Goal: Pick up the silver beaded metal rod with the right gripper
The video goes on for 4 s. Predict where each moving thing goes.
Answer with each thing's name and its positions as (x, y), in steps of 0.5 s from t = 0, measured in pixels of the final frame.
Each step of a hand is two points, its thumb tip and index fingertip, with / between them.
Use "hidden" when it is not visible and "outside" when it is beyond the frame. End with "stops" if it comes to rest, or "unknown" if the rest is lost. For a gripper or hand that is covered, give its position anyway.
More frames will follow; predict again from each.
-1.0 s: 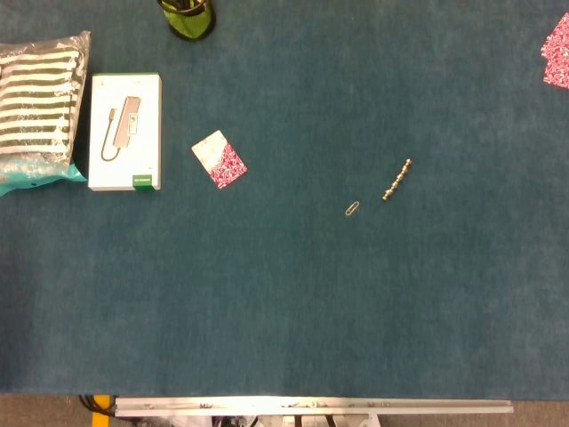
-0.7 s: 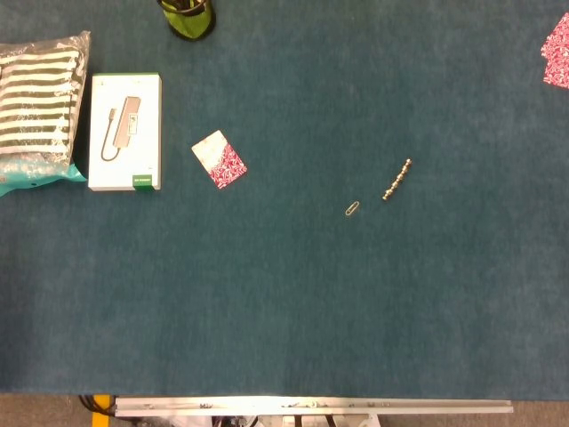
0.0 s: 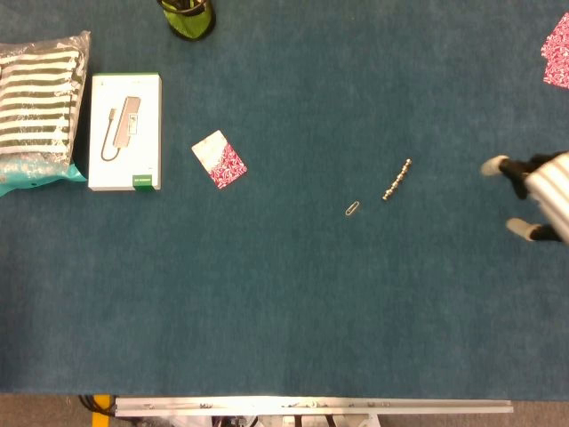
right robot hand: (509, 223)/(484, 172) (442, 209)/(422, 181) (421, 197)/(405, 177) (408, 194)/(398, 178) (399, 196)/(393, 182) (389, 196)/(385, 186) (387, 196)/(385, 189) (386, 197)/(385, 189) (379, 200)/(380, 193)

